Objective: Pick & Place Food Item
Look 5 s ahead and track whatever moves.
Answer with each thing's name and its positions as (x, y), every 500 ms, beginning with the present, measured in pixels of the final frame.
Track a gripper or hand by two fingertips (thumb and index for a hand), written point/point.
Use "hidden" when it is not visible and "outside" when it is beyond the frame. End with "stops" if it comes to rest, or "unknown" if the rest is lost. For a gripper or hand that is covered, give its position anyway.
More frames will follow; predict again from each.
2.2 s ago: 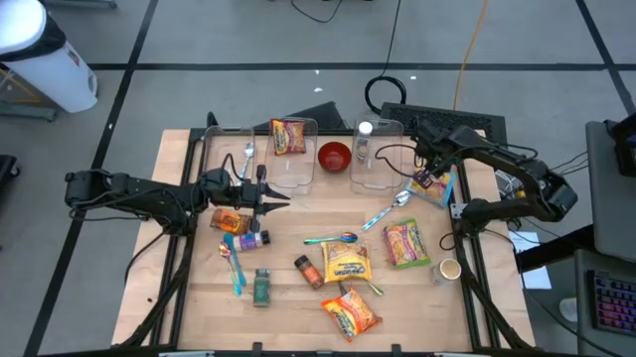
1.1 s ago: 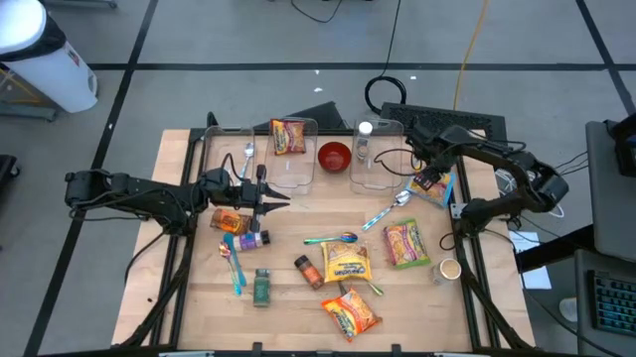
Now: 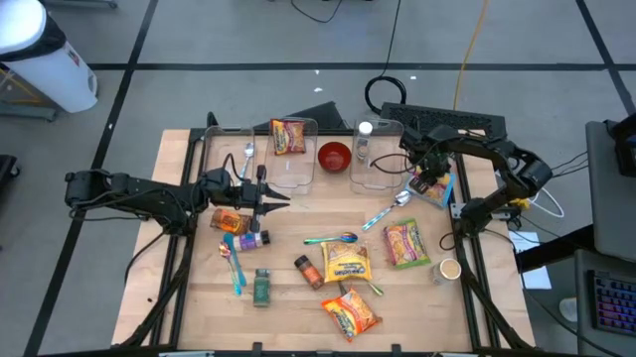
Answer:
blue ramen packet: (430, 186) (431, 186) (434, 184) (440, 179) stops
robot's left gripper: (291, 200)/(290, 205) (291, 200)/(290, 205) (291, 200)/(290, 205) (290, 199)/(290, 204) (290, 192)/(290, 197) (291, 181)/(291, 186) stops
robot's right gripper: (436, 182)/(440, 178) (439, 180)/(439, 180) (444, 177)/(444, 177) (446, 174)/(446, 174) (446, 172)/(446, 172) (442, 168)/(442, 168) (446, 175)/(453, 168) (450, 179)/(460, 168) (447, 180)/(456, 169) (447, 182)/(454, 172) (445, 186)/(450, 179)

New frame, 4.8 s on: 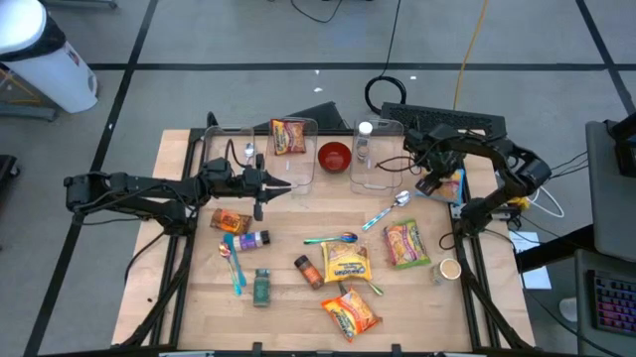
blue ramen packet: (441, 183) (442, 183) (446, 180) (450, 168) (417, 150) (366, 138) (355, 138) (343, 138) (337, 137) stops
robot's left gripper: (291, 185)/(291, 190) (291, 185)/(291, 190) (291, 184)/(291, 189) (291, 183)/(291, 188) (289, 165)/(290, 169) (292, 142)/(294, 146) (282, 127)/(285, 130) (283, 123)/(285, 125) (296, 130)/(303, 138) (315, 138)/(319, 147) (316, 134)/(319, 143)
robot's right gripper: (443, 186)/(450, 178) (447, 184)/(449, 182) (450, 180)/(450, 180) (451, 166)/(451, 166) (427, 149)/(427, 149) (372, 137)/(372, 137) (346, 136)/(346, 136) (345, 137)/(345, 137) stops

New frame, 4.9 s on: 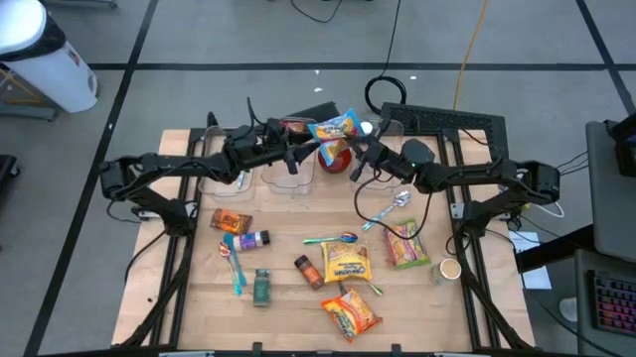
blue ramen packet: (336, 136) (335, 136) (333, 137) (333, 138) (330, 140) (316, 143) (293, 137) (278, 130) (277, 132) (280, 135) (282, 136)
robot's left gripper: (316, 134)/(319, 143) (317, 136)/(319, 142) (317, 138)/(318, 138) (317, 137)/(317, 137) (317, 139)/(317, 139) (313, 142)/(313, 142) (286, 131)/(286, 131) (270, 120)/(270, 120) (274, 126)/(274, 126) (284, 127)/(284, 127) (288, 118)/(288, 118)
robot's right gripper: (341, 134)/(341, 134) (340, 135)/(340, 135) (339, 137)/(339, 137) (339, 138)/(340, 136) (338, 140)/(344, 129) stops

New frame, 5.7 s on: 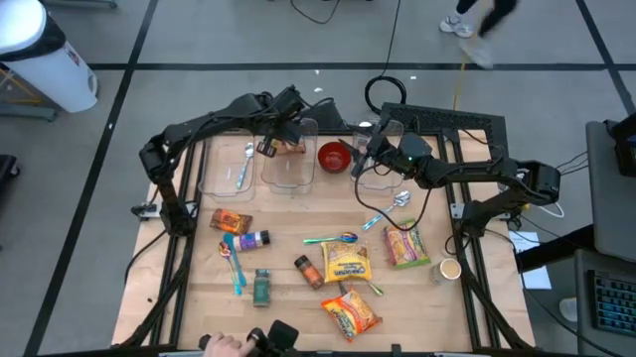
blue ramen packet: (285, 138) (287, 141) (288, 143) (291, 149) (291, 167) stops
human hand: (253, 340)/(237, 340) (256, 337)/(241, 337) (259, 334)/(245, 334) (263, 326)/(246, 331) (259, 323)/(242, 331) (253, 328)/(235, 337) (245, 334)/(226, 343) outside outside outside outside
robot's left gripper: (282, 130)/(282, 130) (283, 134)/(283, 134) (285, 133)/(285, 134) (289, 129)/(287, 133) (286, 122)/(283, 131) (286, 122)/(283, 131) (285, 120)/(282, 129) (275, 125)/(277, 135) (264, 157)/(267, 166) (254, 209)/(255, 218) (242, 216)/(244, 225)

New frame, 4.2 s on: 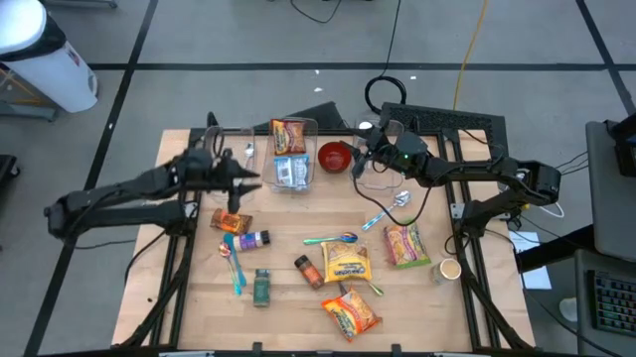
purple spice bottle: (251, 240) (251, 240) (251, 240) (251, 240) (252, 240) (252, 241) (252, 241) (257, 239) (261, 238) (272, 216) (285, 198)
robot's left gripper: (260, 177)/(262, 186) (252, 218)/(253, 227) (242, 218)/(243, 227) (243, 223)/(245, 231) (242, 227)/(246, 239) (246, 232)/(250, 249) (243, 233)/(246, 251) (244, 235)/(246, 248) (256, 235)/(257, 247) (271, 210)/(272, 223) (281, 193)/(283, 206)
robot's right gripper: (340, 140)/(346, 130) (338, 144)/(344, 133) (337, 148)/(342, 137) (334, 161)/(336, 148) (333, 176)/(333, 164) (332, 178)/(332, 165) (333, 179)/(333, 166) (335, 180)/(335, 167) (335, 177)/(336, 164) (335, 191)/(333, 178) (334, 196)/(332, 179)

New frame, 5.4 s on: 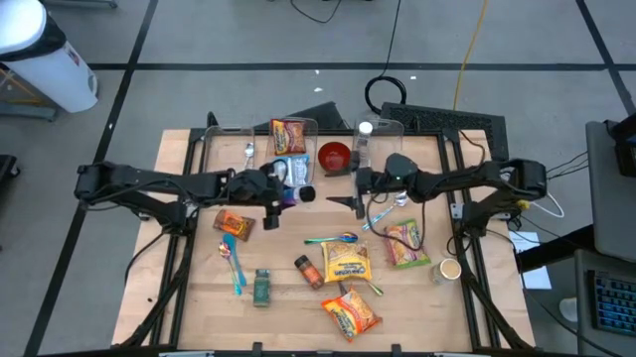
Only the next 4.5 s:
purple spice bottle: (298, 195) (308, 190) (309, 189) (310, 188) (311, 185) (312, 181) (313, 178) (339, 150) (359, 139) (365, 151)
robot's left gripper: (294, 190)/(295, 204) (303, 185)/(304, 199) (305, 184)/(306, 198) (305, 184)/(306, 198) (306, 183)/(307, 198) (307, 180)/(309, 199) (303, 181)/(304, 201) (282, 195)/(280, 215) (275, 200)/(273, 219) (274, 205)/(274, 223)
robot's right gripper: (326, 198)/(324, 176) (318, 203)/(314, 181) (317, 201)/(314, 179) (316, 196)/(315, 182) (316, 196)/(315, 182) (316, 194)/(315, 180) (319, 182)/(319, 169) (348, 150)/(352, 137) (360, 142)/(364, 130) (362, 156)/(366, 145)

